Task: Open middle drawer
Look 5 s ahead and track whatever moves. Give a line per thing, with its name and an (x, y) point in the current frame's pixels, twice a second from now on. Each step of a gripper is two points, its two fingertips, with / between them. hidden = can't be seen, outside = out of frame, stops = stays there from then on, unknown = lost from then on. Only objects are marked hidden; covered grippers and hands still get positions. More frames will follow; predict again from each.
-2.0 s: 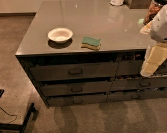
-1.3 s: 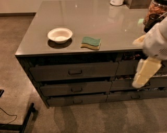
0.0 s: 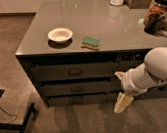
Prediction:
robot gripper: (115, 73)/(117, 111) (107, 80)/(110, 114) (100, 87)/(103, 117) (99, 88)/(102, 116) (98, 86)/(100, 114) (97, 84)/(99, 109) (96, 82)/(97, 106) (94, 81)/(95, 104) (92, 80)/(93, 103) (91, 80)/(91, 102) (90, 80)/(91, 102)

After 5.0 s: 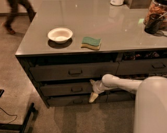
dark gray drawer with handle: (76, 88) (76, 88) (76, 88) (76, 89) (76, 89) (76, 89) (76, 89) (76, 90) (76, 91) (76, 92) (76, 92)
robot gripper: (90, 80)/(91, 102) (90, 80)/(91, 102) (90, 80)/(91, 102) (90, 80)/(90, 98) (90, 81)/(89, 93) (89, 82)/(89, 90) (89, 82)/(89, 90) (90, 83)/(89, 92) (90, 84)/(89, 92) (89, 86)/(89, 94) (89, 87)/(90, 98)

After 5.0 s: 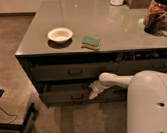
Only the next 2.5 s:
robot gripper: (89, 87)/(90, 98) (89, 82)/(91, 102) (88, 82)/(91, 104) (90, 86)/(93, 109) (91, 90)/(96, 113) (92, 93)/(97, 116)

